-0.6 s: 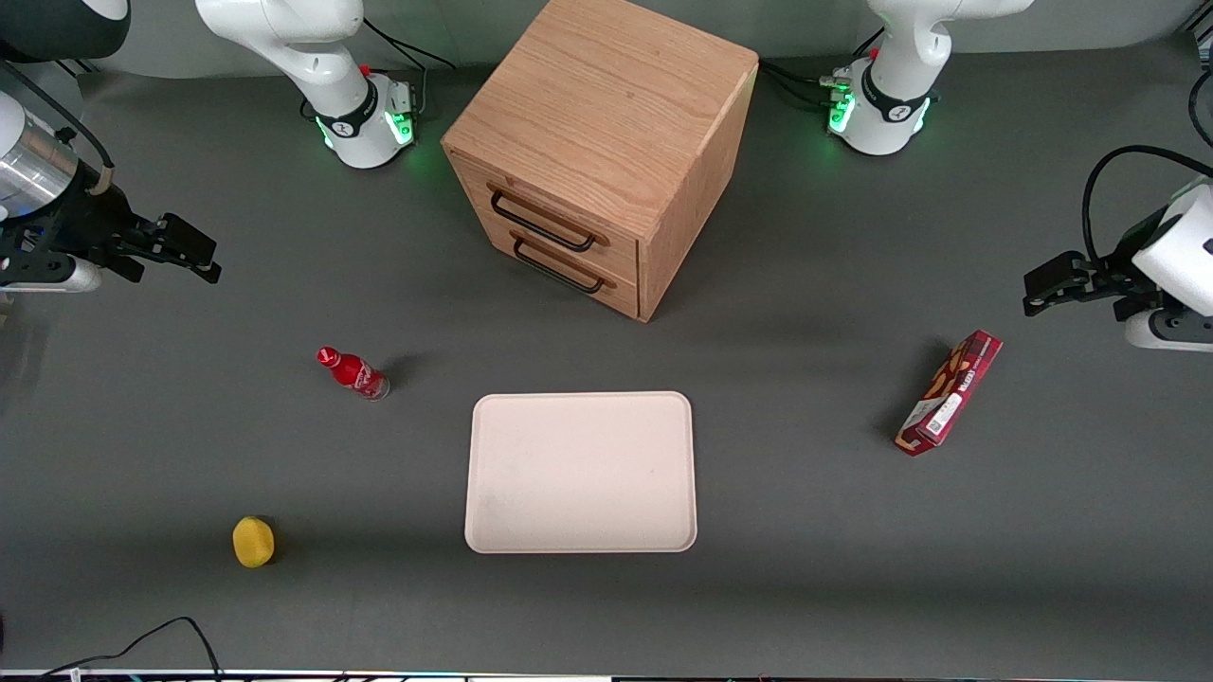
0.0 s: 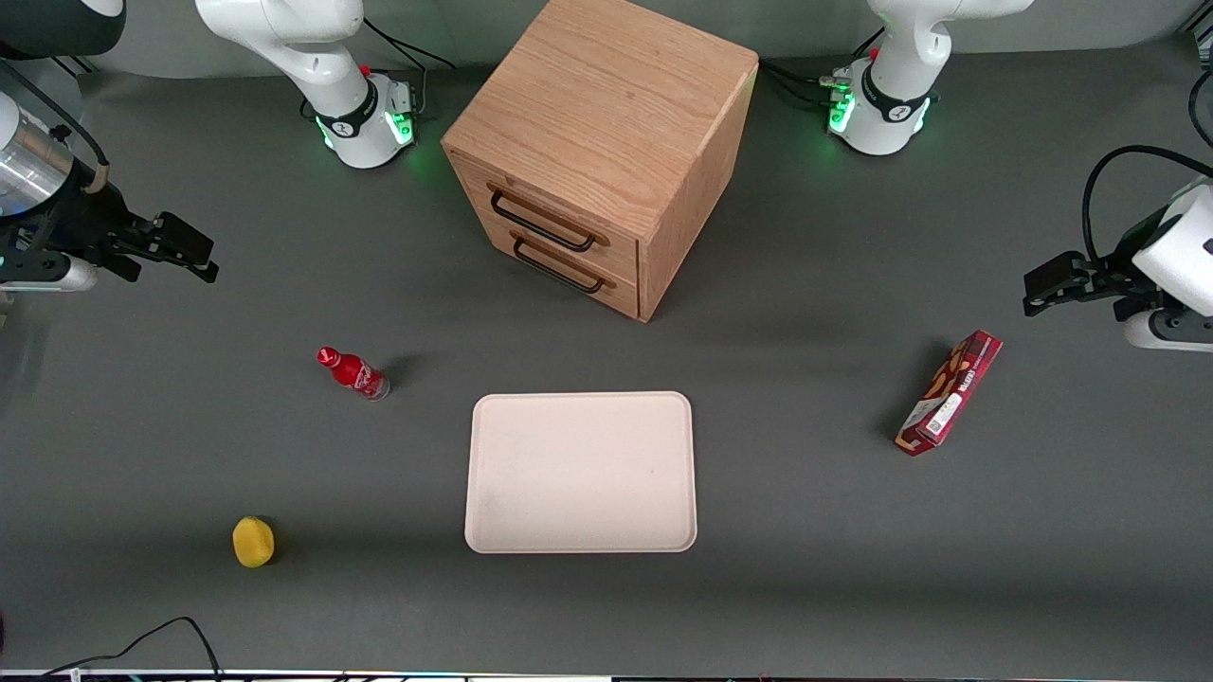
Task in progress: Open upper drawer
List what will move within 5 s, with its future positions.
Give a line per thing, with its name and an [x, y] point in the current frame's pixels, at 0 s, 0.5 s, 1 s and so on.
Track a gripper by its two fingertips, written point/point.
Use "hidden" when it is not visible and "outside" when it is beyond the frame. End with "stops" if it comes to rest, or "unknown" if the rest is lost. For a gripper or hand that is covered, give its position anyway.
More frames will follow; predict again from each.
wooden upper drawer with black handle: [586, 152] [586, 152] [586, 152] [586, 152] [586, 152] [586, 152] [584, 154] [572, 173] [536, 229] [508, 274] [498, 288]
gripper: [141, 276]/[212, 277] [192, 258]/[266, 250] [347, 201]/[414, 168] [431, 243]/[469, 188] [499, 260]/[530, 208] [516, 274]/[543, 222] [521, 274]/[548, 225] [494, 302]/[522, 253] [455, 356]/[485, 306] [409, 411]/[436, 357] [359, 416]/[396, 361]

